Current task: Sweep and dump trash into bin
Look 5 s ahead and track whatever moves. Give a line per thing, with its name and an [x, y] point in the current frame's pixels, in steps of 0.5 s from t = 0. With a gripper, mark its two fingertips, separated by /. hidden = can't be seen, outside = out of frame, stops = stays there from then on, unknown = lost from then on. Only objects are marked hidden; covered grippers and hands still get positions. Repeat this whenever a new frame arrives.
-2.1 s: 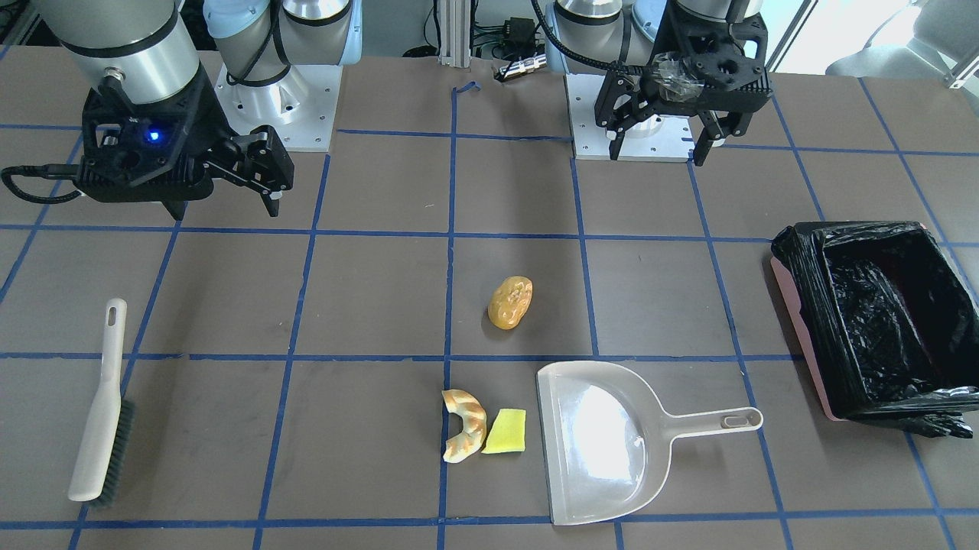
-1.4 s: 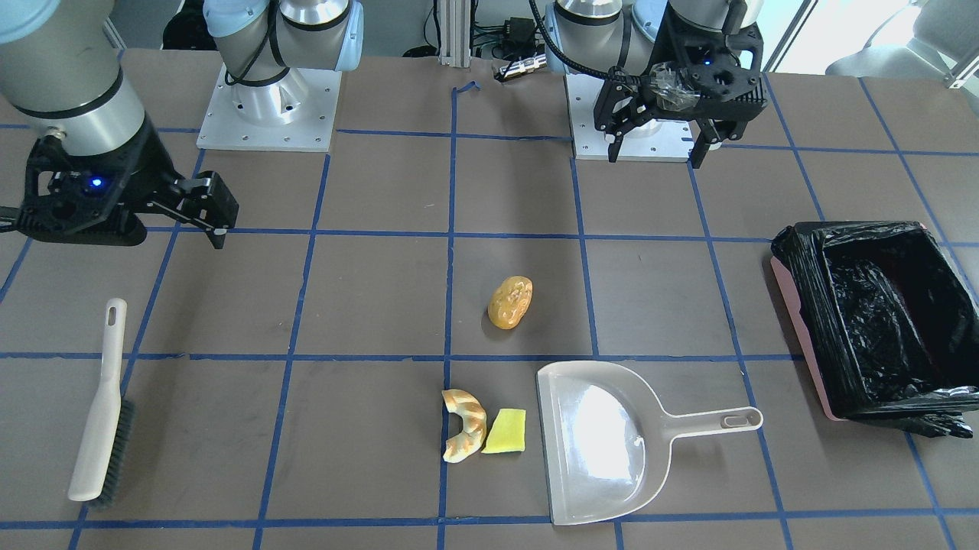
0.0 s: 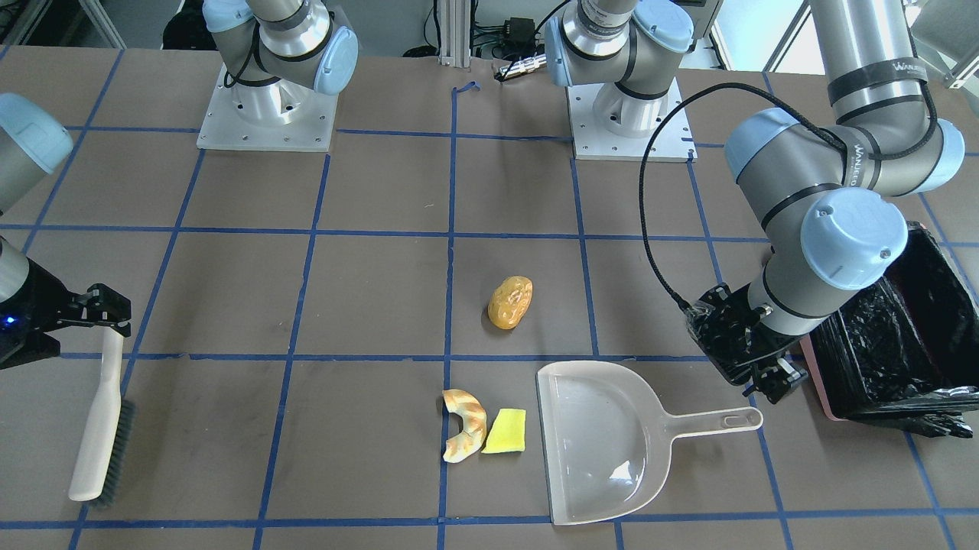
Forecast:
white hand brush: [104, 411] [104, 411] [104, 411] [111, 412] [113, 414] [107, 419] [155, 416] [286, 397] [341, 393] [395, 390] [448, 389]
robot's left gripper: [742, 389]/[697, 338] [739, 443]/[718, 385] [733, 464]/[713, 406] [729, 464]/[710, 411] [723, 448]/[715, 426] [725, 448]/[717, 426] [720, 444]/[714, 423] stops
robot's right gripper: [126, 333]/[60, 350] [137, 334]/[76, 350] [139, 335]/[89, 346] [136, 337]/[98, 345] [127, 340]/[108, 344] [118, 341]/[99, 344] [168, 337]/[148, 338] [306, 321]/[288, 320] [396, 304]/[379, 302] [438, 306]/[422, 304] [468, 315]/[452, 313]

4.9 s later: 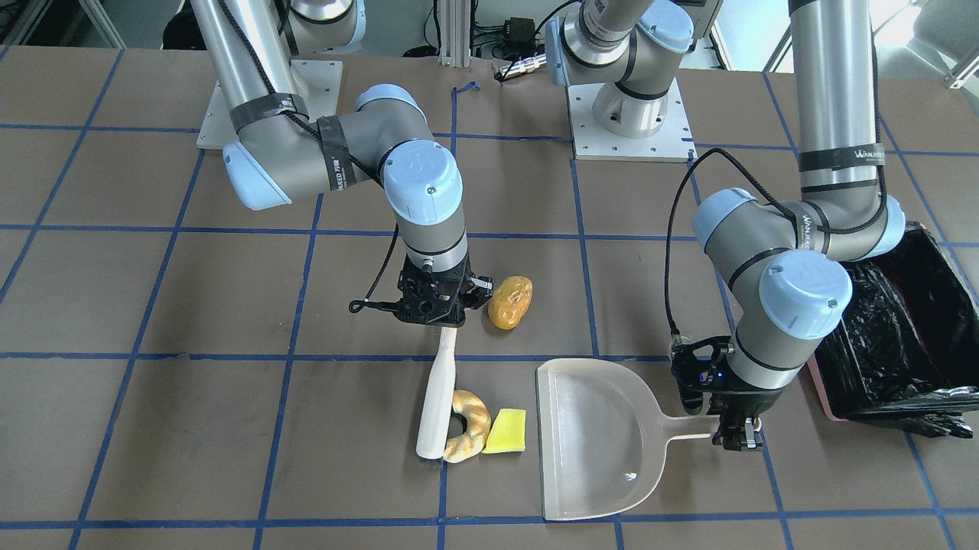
white hand brush: [439, 387] [484, 401] [502, 401] [502, 393] [501, 382] [494, 340] [487, 298] [480, 257] [504, 266] [539, 270] [553, 275]
white dustpan: [616, 437] [616, 437] [616, 437] [616, 437] [616, 433] [612, 390] [608, 346] [604, 302] [607, 309] [607, 315] [608, 318]
orange-brown potato: [509, 302] hidden hidden hidden [509, 302] [509, 302] [509, 302] [509, 302] [527, 304] [559, 315] [576, 321]
curved croissant: [468, 426] [510, 442] [543, 449] [570, 453] [595, 452] [592, 408] [589, 363] [586, 319] [587, 327] [594, 330] [598, 332]
yellow sponge piece: [506, 431] [547, 442] [579, 449] [607, 453] [631, 453] [627, 410] [623, 366] [620, 322] [621, 329] [626, 332] [630, 334]
robot's left gripper: [715, 443]/[709, 422] [714, 443]/[709, 422] [715, 443]/[709, 422] [715, 442]/[709, 421] [717, 440]/[711, 419] [720, 387]/[715, 368] [700, 326]/[695, 311] [692, 306]/[688, 292] [694, 311]/[689, 296] stops
robot's right gripper: [461, 313]/[445, 311] [504, 324]/[488, 323] [543, 329]/[526, 328] [564, 322]/[548, 320] [520, 301]/[503, 299] [470, 257]/[453, 254] [456, 221]/[440, 217] [499, 198]/[484, 197] [520, 206]/[506, 205] [558, 214]/[544, 212] [581, 210]/[567, 208]

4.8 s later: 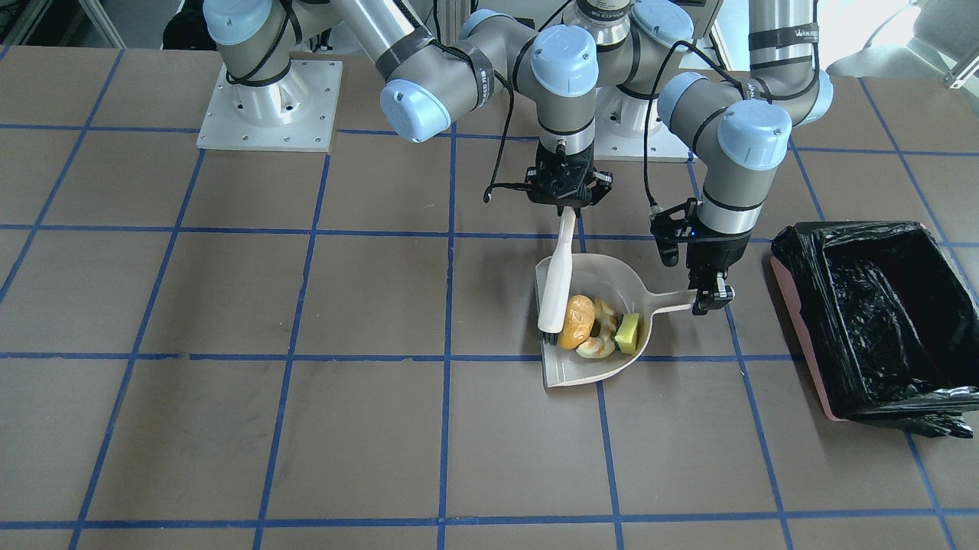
white hand brush: [558, 272] [547, 277] [536, 283] [487, 303] [396, 338] [305, 373] [185, 395] [64, 417] [82, 418] [94, 415] [100, 411]
white dustpan: [607, 318] [608, 319] [609, 320] [634, 315] [685, 304] [737, 292] [842, 266] [948, 240] [963, 221] hidden hidden
orange-brown potato: [577, 321] [575, 320] [573, 320] [599, 314] [654, 301] [709, 289] [821, 263] [936, 237] [908, 271] [864, 296] [835, 307]
curved croissant: [598, 332] [599, 332] [599, 333] [626, 329] [680, 321] [735, 312] [849, 285] [965, 257] [968, 270] [921, 308] [880, 336]
yellow sponge piece: [629, 333] [631, 335] [632, 337] [661, 333] [718, 323] [775, 314] hidden hidden hidden hidden [899, 307]
robot's left gripper: [694, 314]/[689, 299] [698, 316]/[693, 300] [699, 316]/[694, 301] [698, 317]/[692, 301] [709, 320]/[702, 304] [828, 293]/[815, 274] [971, 239]/[953, 223] outside outside outside outside
robot's right gripper: [576, 213]/[561, 211] [580, 210]/[566, 208] [555, 219]/[540, 218] [535, 228]/[521, 227] [480, 246]/[464, 245] [347, 290]/[329, 287] [174, 322]/[154, 322] [99, 338]/[80, 338] [120, 343]/[102, 343] [128, 342]/[111, 341] [131, 339]/[114, 338]

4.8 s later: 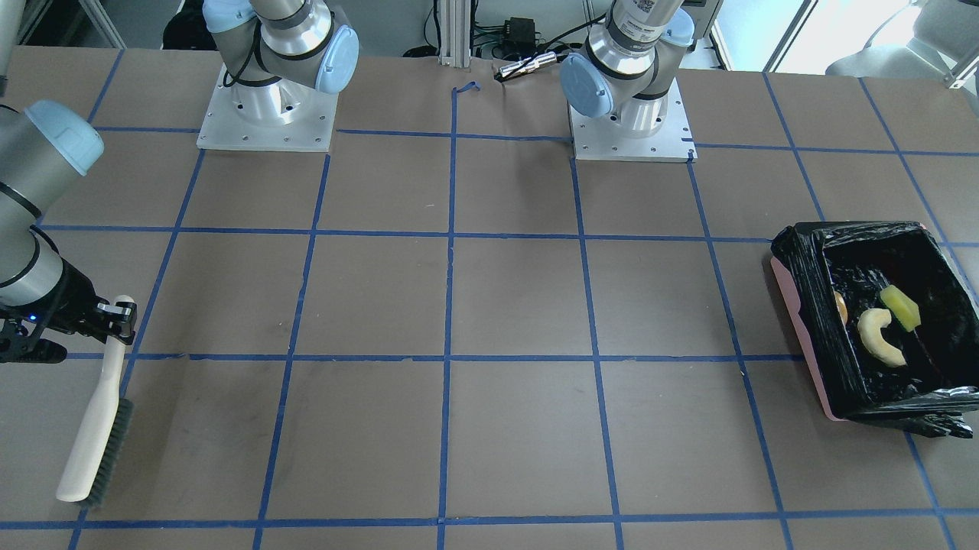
white dustpan: hidden hidden hidden [733, 449] [695, 445] [653, 440] [616, 435] stops
robot's left gripper: outside outside outside [888, 448]/[874, 428] [769, 452]/[761, 430] [721, 454]/[716, 433] [716, 450]/[708, 421] [727, 420]/[705, 359] [768, 323]/[719, 268] [791, 240]/[716, 208] [747, 207]/[672, 201]
robot's right gripper: [131, 340]/[113, 339] [133, 338]/[115, 338] [137, 337]/[119, 337] [145, 335]/[113, 334] [149, 333]/[94, 332] [125, 324]/[58, 324] [156, 293]/[79, 297] [224, 236]/[143, 239] [233, 220]/[149, 224] [258, 210]/[176, 208] [274, 209]/[192, 206]

